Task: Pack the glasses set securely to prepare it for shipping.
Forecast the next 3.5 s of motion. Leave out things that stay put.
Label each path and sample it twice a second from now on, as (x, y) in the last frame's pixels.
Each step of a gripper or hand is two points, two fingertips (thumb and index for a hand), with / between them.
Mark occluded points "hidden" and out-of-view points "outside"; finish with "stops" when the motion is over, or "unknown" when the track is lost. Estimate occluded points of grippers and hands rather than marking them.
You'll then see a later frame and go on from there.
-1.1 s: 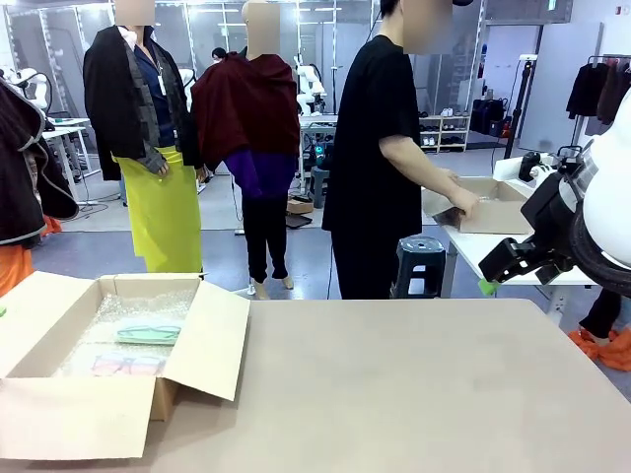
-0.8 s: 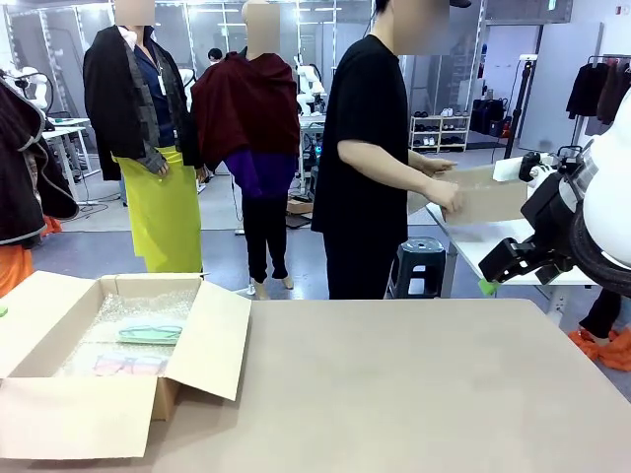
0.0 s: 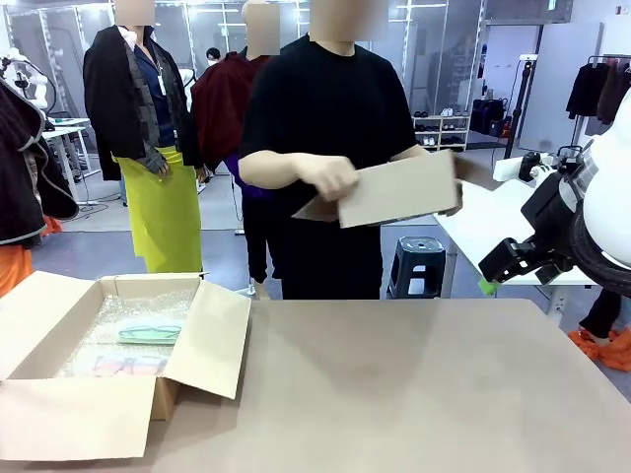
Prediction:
cardboard box lined with bubble wrap: (396, 190) (375, 236) (319, 311) (307, 334) stops
hand on the left: (356, 176)/(348, 192) (261, 191)/(238, 235) (238, 230)/(225, 230) (228, 248)/(215, 246) (213, 260)/(197, 260) (249, 262)/(237, 268) (333, 262)/(327, 270) (351, 273)/(343, 284)
hand on the right: (444, 166)/(460, 189) (402, 216)/(410, 235) (365, 257)/(375, 268) (353, 273)/(363, 282) (366, 276)/(374, 283) (389, 271)/(396, 277) (406, 260)/(410, 267) outside
robot's left gripper: outside outside outside outside (9, 234)/(16, 206) (43, 262)/(50, 228) (47, 267)/(54, 234) (46, 267)/(54, 233)

